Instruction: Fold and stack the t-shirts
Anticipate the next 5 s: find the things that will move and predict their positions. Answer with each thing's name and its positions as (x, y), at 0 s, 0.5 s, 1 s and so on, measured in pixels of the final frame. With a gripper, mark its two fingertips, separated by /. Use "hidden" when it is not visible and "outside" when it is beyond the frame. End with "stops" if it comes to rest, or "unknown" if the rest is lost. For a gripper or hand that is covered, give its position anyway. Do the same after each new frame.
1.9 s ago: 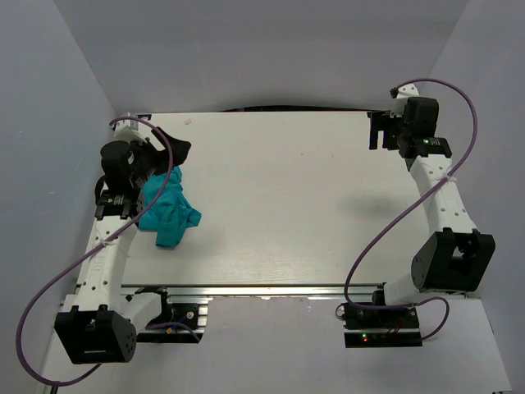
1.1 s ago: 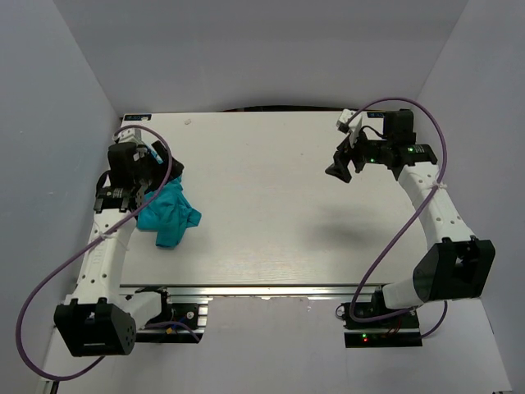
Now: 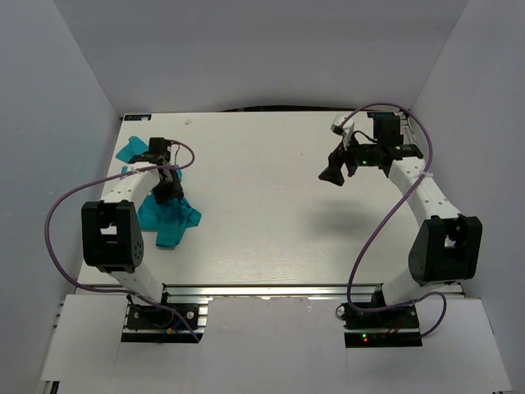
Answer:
teal t-shirt: (158, 195) (158, 195) (158, 195) (158, 195) (158, 195) (162, 187) (192, 154) (226, 133) (255, 118) (242, 147) (248, 131)
robot's left gripper: (168, 204)/(178, 201) (168, 209)/(177, 206) (167, 211)/(177, 209) (162, 213)/(172, 212) (167, 209)/(167, 209) (187, 153)/(187, 153) (207, 61)/(207, 61) outside (235, 17)/(235, 17) (249, 53)/(249, 53) (249, 20)/(249, 20)
robot's right gripper: (319, 176)/(329, 158) (319, 176)/(329, 158) (319, 176)/(330, 158) (319, 176)/(330, 158) (319, 176)/(330, 158) (319, 177)/(329, 158) (308, 173)/(316, 154) (277, 151)/(289, 131) (283, 136)/(296, 111) (269, 115)/(280, 88) (292, 135)/(302, 108)

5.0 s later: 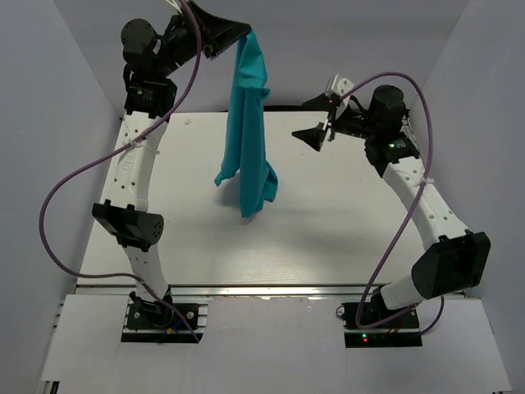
teal t-shirt: (248, 131) (243, 135) (226, 167) (217, 182) (216, 183) (217, 183) (217, 183) (217, 183) (217, 183) (216, 174) (219, 131)
robot's left gripper: (249, 25)/(249, 25) (228, 17)/(228, 17) (181, 107)/(181, 107) (168, 162)/(168, 162) (164, 165)/(164, 165) (164, 166)/(164, 166) (164, 166)/(164, 166) (164, 166)/(164, 166) (164, 166)/(164, 166) (158, 143)/(158, 143) (134, 62)/(134, 62)
robot's right gripper: (290, 132)/(301, 105) (277, 169)/(283, 147) (285, 182)/(291, 162) (265, 195)/(269, 179) (244, 173)/(254, 168) (238, 164)/(247, 163) (240, 167)/(248, 165) (240, 170)/(247, 169) (242, 167)/(242, 167) (259, 149)/(259, 149) (320, 82)/(320, 82)

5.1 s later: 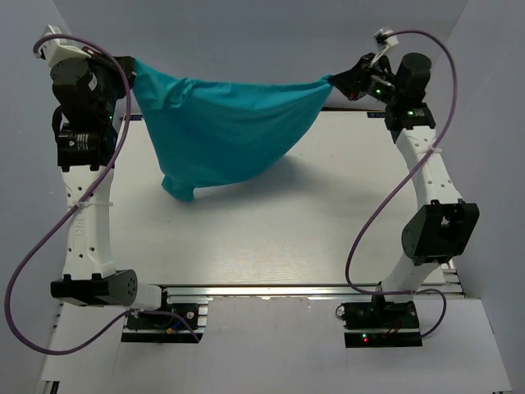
teal t-shirt: (220, 125) (251, 110) (268, 104) (256, 114) (262, 177) (259, 197) (258, 201) (258, 199) (258, 201) stops
robot's left gripper: (129, 57)/(129, 57) (141, 44)/(141, 44) (150, 44)/(150, 44) (109, 35)/(109, 35) (161, 95)/(161, 95) (191, 148)/(191, 148) (193, 138)/(193, 138) (195, 136)/(195, 136) (192, 144)/(192, 144) (191, 147)/(191, 147) (192, 156)/(192, 156)
robot's right gripper: (329, 78)/(329, 78) (379, 58)/(379, 58) (397, 40)/(397, 40) (422, 25)/(422, 25) (380, 92)/(380, 92) (338, 145)/(338, 145) (335, 130)/(335, 130) (332, 132)/(332, 132) (334, 134)/(334, 134) (337, 140)/(337, 140) (337, 146)/(337, 146)

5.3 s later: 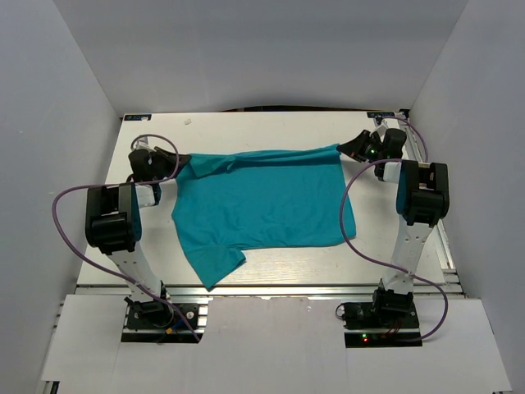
robot's left gripper: (189, 156)/(189, 156) (191, 159)/(191, 159) (193, 164)/(193, 164) (194, 169)/(194, 169) (194, 179)/(194, 179) (193, 179)/(193, 179) (193, 181)/(193, 181) (192, 180)/(192, 180) (192, 182)/(192, 182) (193, 186)/(193, 186) (190, 186)/(190, 186)
robot's right gripper: (339, 147)/(339, 147) (338, 149)/(338, 149) (338, 151)/(338, 151) (339, 147)/(339, 147) (339, 150)/(339, 150) (340, 154)/(340, 154) (343, 159)/(343, 159) (344, 162)/(344, 162) stops

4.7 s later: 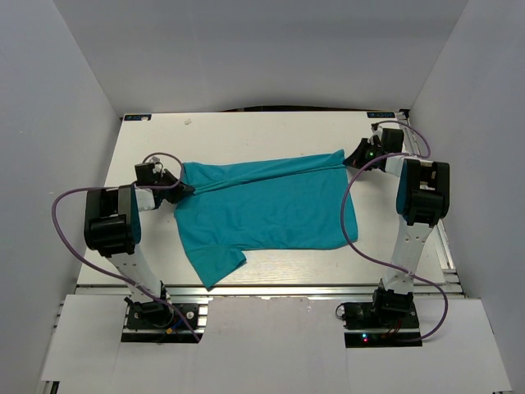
robot's left gripper: (192, 189)/(192, 189) (189, 186)/(189, 186) (188, 186)/(188, 186) (188, 185)/(188, 185) (187, 185)/(187, 185) (183, 185)/(188, 179) (172, 175)/(178, 168) (184, 154)/(189, 147) (213, 152)/(213, 152) (215, 162)/(215, 162) (211, 169)/(212, 168)
robot's right gripper: (346, 163)/(346, 163) (343, 163)/(343, 163) (343, 158)/(343, 158) (344, 161)/(344, 161) (342, 172)/(342, 172) (341, 167)/(346, 171) (343, 162)/(356, 170) (345, 157)/(359, 157) (323, 151)/(325, 150) (325, 162)/(326, 162) (326, 164)/(328, 165)

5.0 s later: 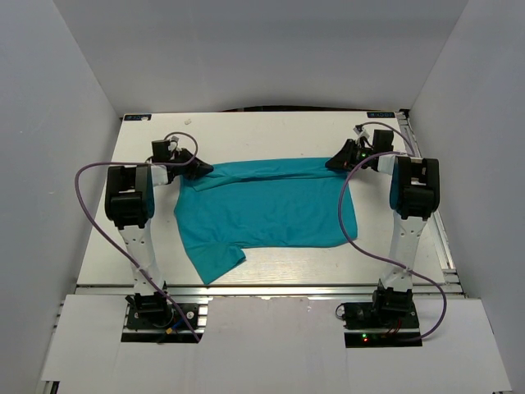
robot's left gripper: (211, 168)/(212, 167) (198, 138)/(204, 131) (191, 232)/(192, 230) (186, 254)/(191, 248) (188, 256)/(195, 249) (190, 255)/(194, 250) (193, 253)/(193, 253) (192, 243)/(192, 243) (193, 228)/(193, 228) stops
robot's right gripper: (326, 164)/(328, 164) (330, 144)/(335, 141) (342, 230)/(345, 207) (348, 244)/(348, 221) (347, 239)/(349, 217) (346, 239)/(349, 217) (347, 240)/(349, 216) (351, 247)/(348, 224) (351, 237)/(355, 220) (350, 246)/(357, 233) (353, 244)/(360, 233)

